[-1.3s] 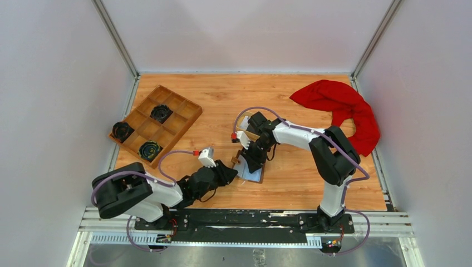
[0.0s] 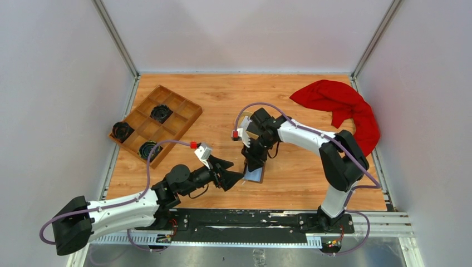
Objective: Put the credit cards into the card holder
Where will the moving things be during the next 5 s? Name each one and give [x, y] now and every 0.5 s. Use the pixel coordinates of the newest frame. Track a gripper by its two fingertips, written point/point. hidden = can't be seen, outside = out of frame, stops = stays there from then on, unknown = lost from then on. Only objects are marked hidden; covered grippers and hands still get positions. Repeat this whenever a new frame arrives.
brown card holder: [252, 170] [251, 168] [249, 166] [247, 164] [239, 161] [241, 162] [245, 163] stops
robot's left gripper: [234, 163]/[243, 173] [227, 165]/[236, 171] [222, 164]/[236, 172] [225, 159]/[241, 165] [223, 160]/[224, 160] [221, 163]/[229, 161] [216, 160]/[230, 159] [213, 151]/[228, 158] [209, 130]/[227, 143] [199, 132]/[217, 144] [196, 132]/[215, 144]
robot's right gripper: [249, 171]/[250, 166] [241, 166]/[242, 162] [241, 167]/[242, 163] [241, 167]/[242, 164] [243, 165]/[244, 162] [244, 166]/[245, 163] [243, 164]/[243, 160] [248, 162]/[247, 158] [257, 126]/[260, 119] [252, 135]/[254, 129] [255, 139]/[255, 139]

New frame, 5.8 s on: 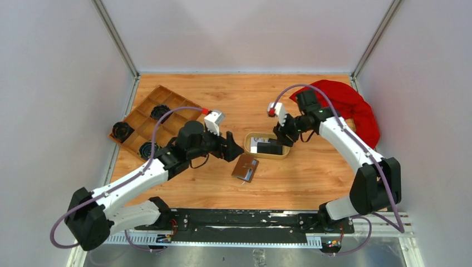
robot's left gripper: [229, 142]/[244, 149] [262, 134]/[280, 138] [269, 138]/[285, 143] [270, 139]/[285, 144] [269, 140]/[285, 145] [269, 140]/[281, 144] [266, 138]/[277, 141] [264, 129]/[276, 130] [264, 125]/[275, 125] [265, 133]/[275, 133] [266, 130]/[275, 128]
robot's right gripper: [277, 144]/[280, 135] [288, 137]/[291, 136] [291, 137]/[295, 138] [293, 137]/[296, 137] [293, 137]/[296, 137] [293, 137]/[296, 138] [293, 137]/[296, 138] [292, 136]/[295, 136] [289, 132]/[291, 131] [281, 138]/[282, 137] [271, 142]/[273, 142]

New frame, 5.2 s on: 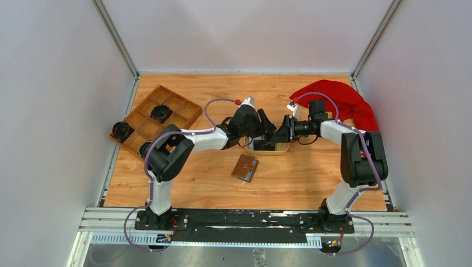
robot's left gripper: [266, 131]/[275, 127] [267, 131]/[276, 127] [267, 133]/[276, 130] [264, 133]/[275, 130] [245, 126]/[261, 129] [232, 147]/[247, 157] [238, 155]/[255, 167] [239, 146]/[251, 160] [238, 162]/[253, 173] [238, 160]/[256, 171] [235, 164]/[248, 172]
robot's right gripper: [270, 140]/[273, 141] [270, 137]/[272, 138] [271, 139]/[271, 139] [274, 139]/[274, 139] [274, 138]/[274, 138] [275, 140]/[275, 140] [275, 142]/[275, 142] [271, 149]/[271, 149] stops

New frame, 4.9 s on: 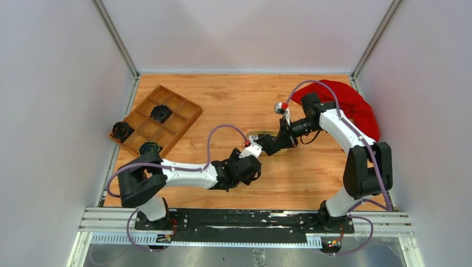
brown card holder: hidden [235, 164] [241, 168] [243, 173] [250, 176] [250, 175] [249, 174] [248, 173] [245, 175] [243, 173] [242, 172]
black credit card: [269, 145] [269, 145] [265, 157] hidden hidden hidden hidden hidden hidden hidden hidden
robot's left gripper: [236, 164]/[249, 172] [231, 165]/[232, 166] [233, 167]/[233, 167] [239, 173]/[239, 173] [239, 172]/[239, 172] [238, 171]/[238, 171] [238, 171]/[238, 171] [234, 173]/[235, 173] [230, 174]/[237, 173] [230, 176]/[236, 176] [229, 170]/[237, 171]
robot's right gripper: [272, 148]/[272, 148] [272, 148]/[272, 148] [268, 160]/[268, 160] [266, 178]/[266, 178] [263, 176]/[263, 176] [265, 176]/[265, 176] [261, 170]/[261, 170] [255, 168]/[255, 168] [251, 174]/[251, 174] [246, 170]/[246, 170] [245, 167]/[245, 167]

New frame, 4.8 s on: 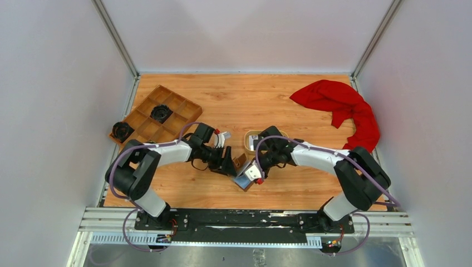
brown card holder: [243, 173] [240, 170] [240, 170] [240, 170] [240, 170] [240, 171] [240, 171] [240, 171] [236, 168] [233, 165] [232, 165]
black credit card: hidden hidden hidden hidden hidden [236, 161] [234, 161] [232, 162] [230, 160] [228, 159] [225, 160]
robot's left gripper: [229, 175]/[236, 174] [221, 159]/[235, 164] [217, 154]/[228, 162] [222, 157]/[230, 167] [228, 158]/[234, 166] [231, 159]/[237, 164] [233, 158]/[237, 162] [234, 159]/[235, 159] [229, 155]/[229, 155] [223, 154]/[223, 154] [220, 154]/[220, 154]
robot's right gripper: [246, 169]/[246, 169] [244, 165]/[244, 165] [243, 163]/[243, 163] [241, 163]/[241, 163] [240, 163]/[240, 163] [241, 163]/[241, 163] [241, 163]/[241, 163] [241, 163]/[241, 163] [248, 165]/[244, 158] [248, 167]/[244, 161] [244, 172]/[241, 166]

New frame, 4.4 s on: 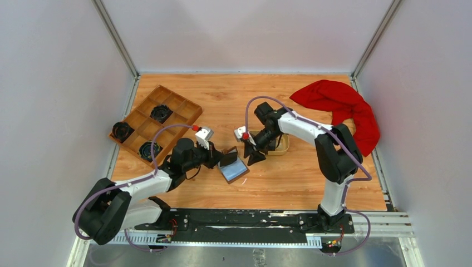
robot's right gripper: [248, 165]/[244, 159] [245, 173]/[241, 167] [244, 171]/[242, 167] [244, 171]/[242, 168] [243, 171]/[242, 168] [239, 163]/[237, 159] [225, 151]/[225, 151] stops

